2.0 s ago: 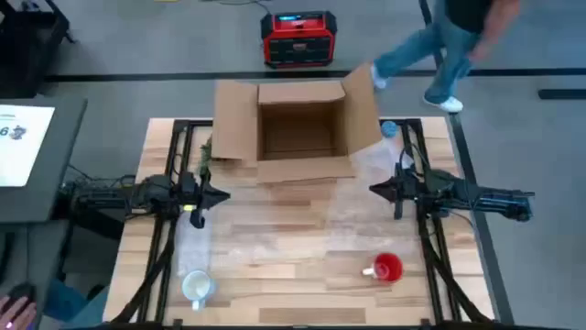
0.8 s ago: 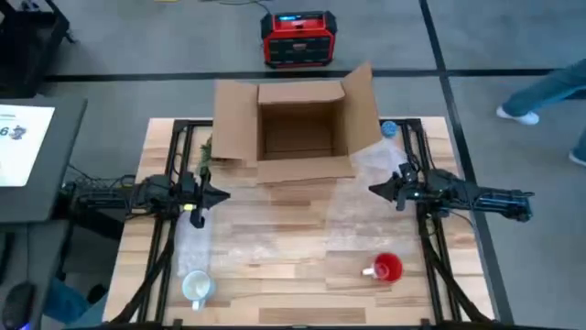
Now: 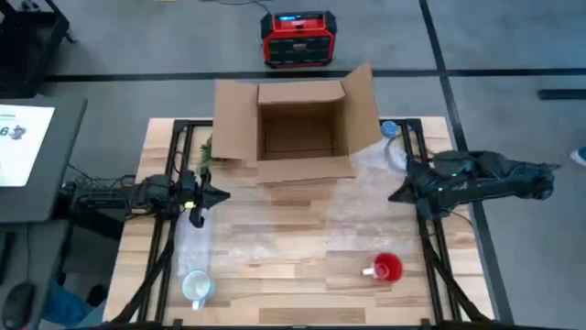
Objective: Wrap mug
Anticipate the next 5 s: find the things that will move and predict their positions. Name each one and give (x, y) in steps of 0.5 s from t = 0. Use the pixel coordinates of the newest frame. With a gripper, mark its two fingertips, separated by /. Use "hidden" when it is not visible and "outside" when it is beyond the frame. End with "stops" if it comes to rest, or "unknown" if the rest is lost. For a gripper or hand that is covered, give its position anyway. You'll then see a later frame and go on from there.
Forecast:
red mug with white handle: (386, 268) (386, 268) (386, 268) (345, 259) (324, 261) (312, 259) (302, 257) (292, 255) (290, 261) stops
clear bubble wrap sheet: (370, 199) (370, 199) (370, 199) (365, 200) (361, 205) (359, 210) (356, 214) (353, 218) stops
right gripper: (388, 198)/(388, 200) (366, 219)/(368, 222) (375, 258)/(384, 264) (342, 248)/(347, 254) (322, 249)/(327, 255) (311, 248)/(315, 254) (302, 245)/(306, 252) (292, 243)/(296, 249) (289, 248)/(294, 255) (285, 245)/(295, 254) (291, 240)/(305, 248)

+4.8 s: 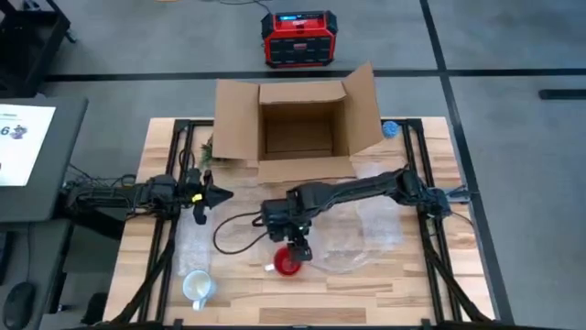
right gripper: (283, 241)/(298, 249) (302, 237)/(315, 246) (321, 233)/(333, 243) (339, 231)/(349, 242) (333, 231)/(338, 246) (326, 240)/(328, 256) (334, 251)/(337, 261) (353, 252)/(355, 256) (361, 245)/(362, 253) (344, 234)/(349, 246) (331, 240)/(341, 248)

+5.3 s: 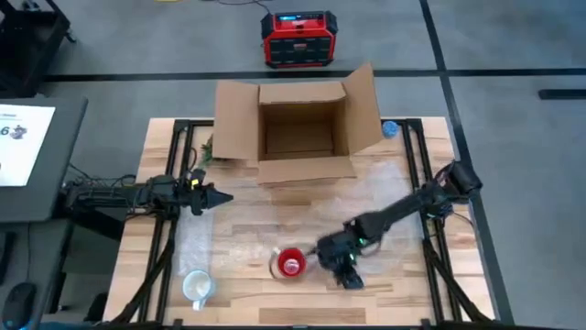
red mug with white handle: (290, 262) (290, 262) (290, 262) (290, 262) (290, 262) (290, 262) (291, 261) (300, 246) (312, 225) hidden hidden
clear bubble wrap sheet: (363, 222) (363, 222) (363, 223) (361, 230) (360, 243) (360, 246) (360, 246) (360, 246) (359, 246) (351, 246) (329, 242)
right gripper: (334, 253)/(344, 258) (331, 237)/(340, 244) (329, 237)/(333, 241) (337, 272)/(340, 275) (330, 303)/(335, 305) (294, 295)/(309, 297) (293, 274)/(304, 279) (301, 255)/(306, 263) (323, 247)/(326, 254) (335, 258)/(337, 264) (317, 245)/(320, 251)

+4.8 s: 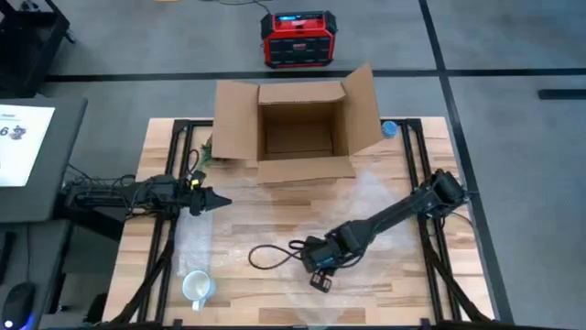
clear bubble wrap sheet: (342, 245) (319, 239) (319, 239) (319, 239) (319, 239) (319, 239) (321, 239) (329, 238) stops
right gripper: (327, 252)/(330, 258) (310, 238)/(312, 245) (316, 238)/(318, 244) (317, 238)/(320, 247) (336, 229)/(338, 245) (346, 224)/(346, 241) (345, 221)/(342, 235) (358, 219)/(357, 226) (387, 206)/(385, 210) (380, 209)/(381, 213) (349, 238)/(352, 241)

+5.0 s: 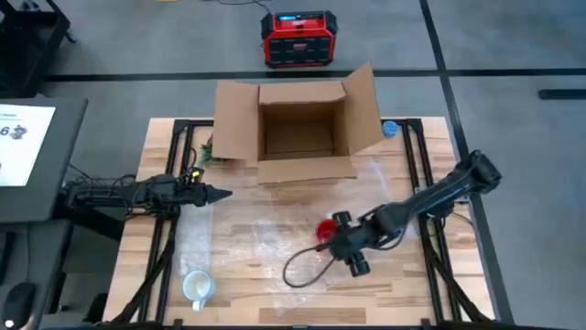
red mug with white handle: (330, 232) (333, 226) (342, 223) (342, 223) (342, 223) (342, 223) (342, 223) (345, 224) (342, 224) stops
clear bubble wrap sheet: (329, 238) (331, 237) (330, 237) (329, 237) (329, 237) (329, 237) (329, 238) (328, 241) (327, 242) (326, 242) (315, 246)
right gripper: (346, 241)/(349, 244) (340, 233)/(342, 236) (343, 227)/(345, 231) (340, 225)/(342, 234) (357, 218)/(357, 235) (358, 225)/(356, 241) (357, 226)/(352, 238) (361, 222)/(358, 226) (372, 214)/(371, 218) (380, 201)/(378, 204) (353, 208)/(353, 212)

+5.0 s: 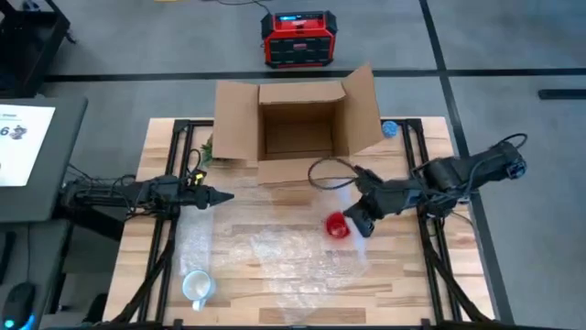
right gripper: (353, 208)/(353, 212) (332, 239)/(334, 242) (319, 245)/(321, 247) (317, 246)/(319, 255) (317, 250)/(319, 261) (326, 264)/(341, 267) (324, 252)/(342, 260) (325, 244)/(342, 255) (325, 235)/(336, 249) (317, 232)/(326, 248) (310, 237)/(318, 252)

